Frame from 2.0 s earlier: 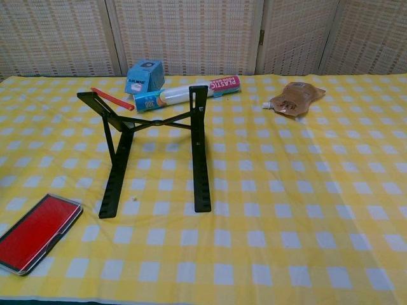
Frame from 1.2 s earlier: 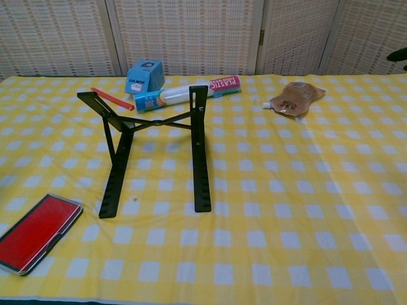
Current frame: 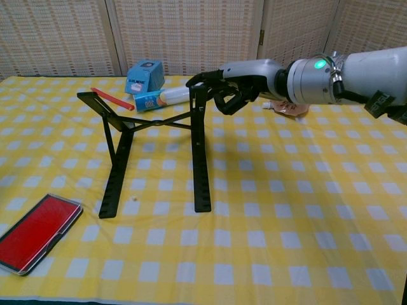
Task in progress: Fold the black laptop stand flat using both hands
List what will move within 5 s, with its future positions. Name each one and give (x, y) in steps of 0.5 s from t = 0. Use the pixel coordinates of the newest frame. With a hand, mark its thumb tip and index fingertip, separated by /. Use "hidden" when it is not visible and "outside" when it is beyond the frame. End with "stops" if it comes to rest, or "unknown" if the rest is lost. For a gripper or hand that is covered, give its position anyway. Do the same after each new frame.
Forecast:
black laptop stand: (155, 146) (153, 150) (162, 169) (169, 177) (169, 177) (184, 180) (178, 187) (165, 198) (159, 203) (158, 201) (156, 186)
left robot hand: outside outside outside (0, 124)/(7, 70) (90, 128)/(116, 70) (155, 139)/(181, 111) (138, 147)/(164, 127) (108, 158)/(140, 136) (97, 164)/(132, 125) (91, 160)/(127, 106) (85, 149)/(116, 95)
right robot hand: (215, 95)/(186, 85) (212, 110)/(181, 100) (234, 130)/(197, 116) (265, 98)/(215, 85) (298, 70)/(245, 55) (304, 78)/(254, 64) (300, 88)/(252, 74) (287, 129)/(239, 117) (273, 170)/(227, 128) (238, 177)/(201, 115) (197, 140)/(177, 80)

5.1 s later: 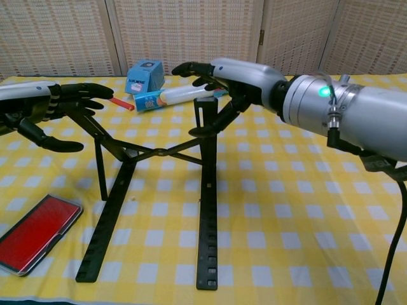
black laptop stand: (156, 184) (156, 166) (159, 159) (160, 156) (161, 156) (161, 156) (160, 156) (160, 156) (161, 155) (163, 153) (164, 153)
left robot hand: (83, 147)/(114, 93) (96, 139)/(118, 88) (105, 141)/(122, 90) (116, 138)/(130, 93) (122, 137)/(134, 99) (129, 135)/(138, 105) (127, 135)/(132, 105) (113, 134)/(120, 91) (105, 133)/(114, 92) (103, 134)/(111, 92) (88, 130)/(97, 86)
right robot hand: (189, 132)/(172, 72) (186, 99)/(178, 46) (189, 89)/(185, 41) (194, 91)/(190, 44) (198, 95)/(191, 46) (204, 98)/(195, 48) (216, 109)/(204, 59) (227, 131)/(216, 82) (215, 133)/(205, 86) (213, 133)/(204, 86) (217, 132)/(203, 82)

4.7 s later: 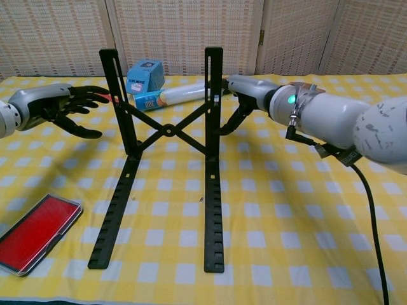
black laptop stand: (165, 152) (164, 154) (160, 180) (161, 195) (162, 208) (162, 208) (164, 208) (165, 209) (165, 209) (162, 211) (157, 210)
left robot hand: (102, 135)/(110, 92) (79, 126)/(88, 81) (53, 121)/(67, 74) (81, 139)/(105, 88) (109, 156)/(141, 102) (114, 166)/(148, 113) (119, 173)/(152, 120) (120, 176)/(152, 123) (121, 178)/(152, 125) (129, 181)/(158, 128) (140, 185)/(172, 130)
right robot hand: (213, 133)/(205, 86) (220, 132)/(202, 80) (262, 163)/(221, 103) (267, 167)/(228, 121) (266, 173)/(232, 139) (258, 194)/(232, 166) (260, 209)/(236, 184) (243, 215)/(219, 192) (222, 219)/(198, 196) (209, 219)/(184, 197) (195, 218)/(170, 196)

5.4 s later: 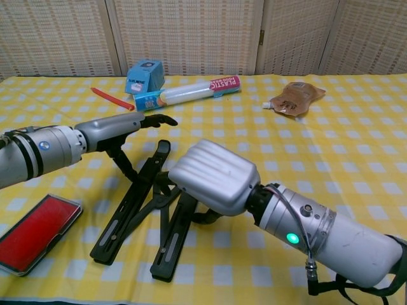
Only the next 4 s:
black laptop stand: (153, 210) (153, 210) (152, 209) (149, 208) (149, 208) (155, 207) (162, 206) stops
left robot hand: (139, 180)/(177, 124) (113, 144)/(135, 83) (96, 147)/(117, 87) (85, 148)/(104, 91) (83, 150)/(103, 92) (83, 150)/(103, 92) (83, 150)/(103, 92) (78, 142)/(96, 83) (55, 123)/(71, 60)
right robot hand: (191, 217)/(167, 195) (198, 224)/(128, 177) (197, 228)/(123, 196) (183, 230)/(108, 206) (180, 230)/(106, 206) (178, 223)/(120, 205) (179, 216)/(127, 200) (188, 205)/(112, 169) (216, 164)/(149, 105)

